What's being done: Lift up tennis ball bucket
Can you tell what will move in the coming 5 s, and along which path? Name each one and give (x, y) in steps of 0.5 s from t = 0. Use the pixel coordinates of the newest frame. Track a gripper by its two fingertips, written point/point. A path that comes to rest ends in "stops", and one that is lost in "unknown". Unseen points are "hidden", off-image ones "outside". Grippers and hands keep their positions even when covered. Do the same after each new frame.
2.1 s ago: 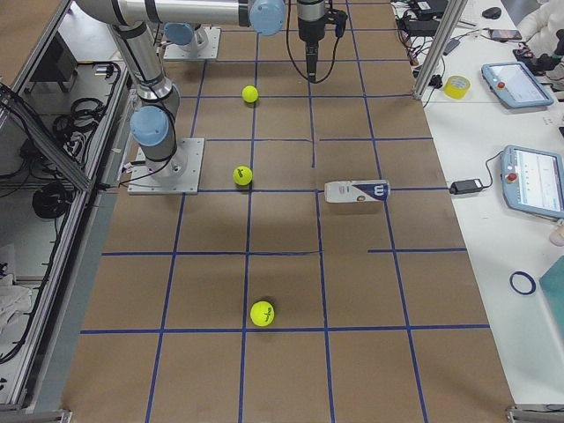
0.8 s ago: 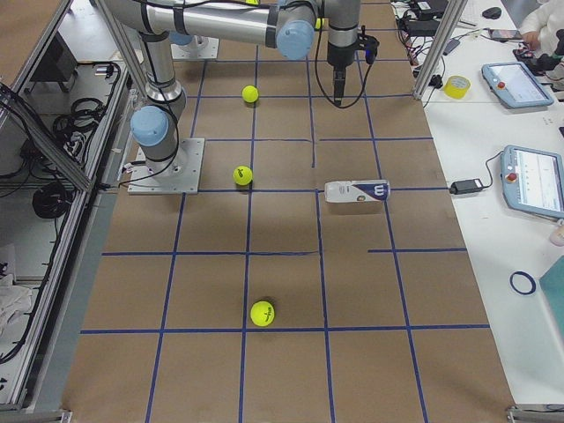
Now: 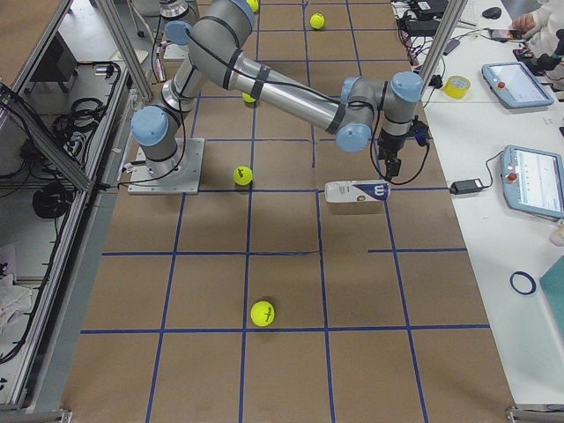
white and blue tennis ball can: (357, 191) (357, 191) (357, 191) (356, 187) (354, 167) (352, 147) (350, 126) (348, 100) (340, 89) (332, 77) (328, 75)
robot's right gripper: (381, 161)/(387, 181) (380, 177)/(387, 196) (378, 180)/(386, 200) (380, 184)/(387, 201) (384, 177)/(391, 193) (376, 153)/(384, 168) (368, 108)/(382, 119) (355, 81)/(372, 86) (333, 64)/(350, 66) (324, 59)/(340, 58) (318, 57)/(334, 55)

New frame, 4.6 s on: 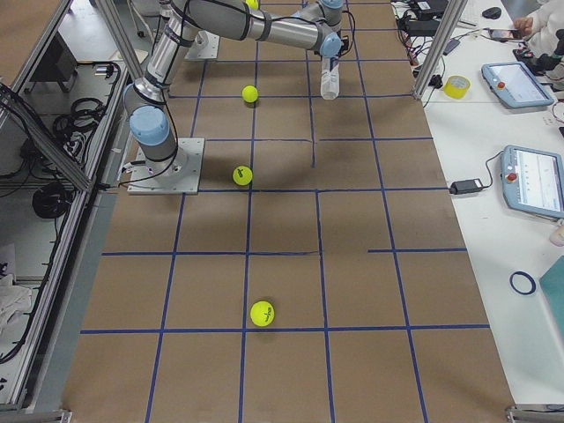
robot's left gripper: outside outside outside outside outside outside (320, 16)/(321, 21) (331, 31)/(332, 35) (328, 45)/(330, 45) (323, 56)/(326, 53) (324, 60)/(327, 56)
robot's right gripper: (323, 59)/(339, 57) (317, 57)/(333, 54) (315, 55)/(334, 52) (329, 58)/(350, 58) (339, 57)/(360, 60) (331, 43)/(354, 52) (326, 44)/(345, 60) (320, 37)/(334, 56) (321, 35)/(331, 52) (325, 34)/(332, 52) (327, 39)/(332, 57)

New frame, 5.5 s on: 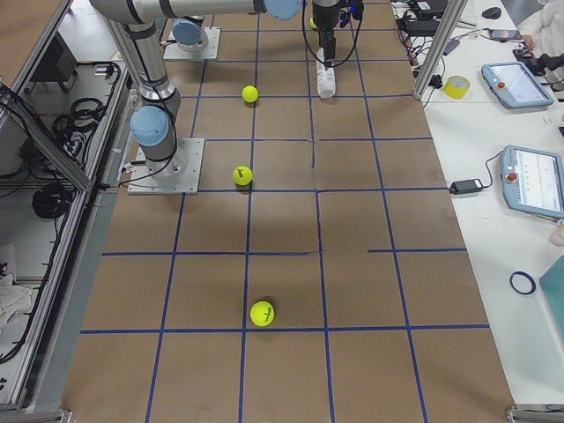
white and blue tennis ball can: (326, 72) (328, 66) (332, 54) (336, 44) (339, 40) (340, 49) (341, 54) stops
robot's left gripper: (327, 57)/(327, 56) (331, 48)/(331, 48) (336, 36)/(336, 35) (339, 25)/(340, 26) (341, 29)/(341, 30) (342, 43)/(342, 44) (341, 49)/(341, 50) (341, 42)/(342, 51) (341, 20)/(342, 34) outside/(321, 11) outside

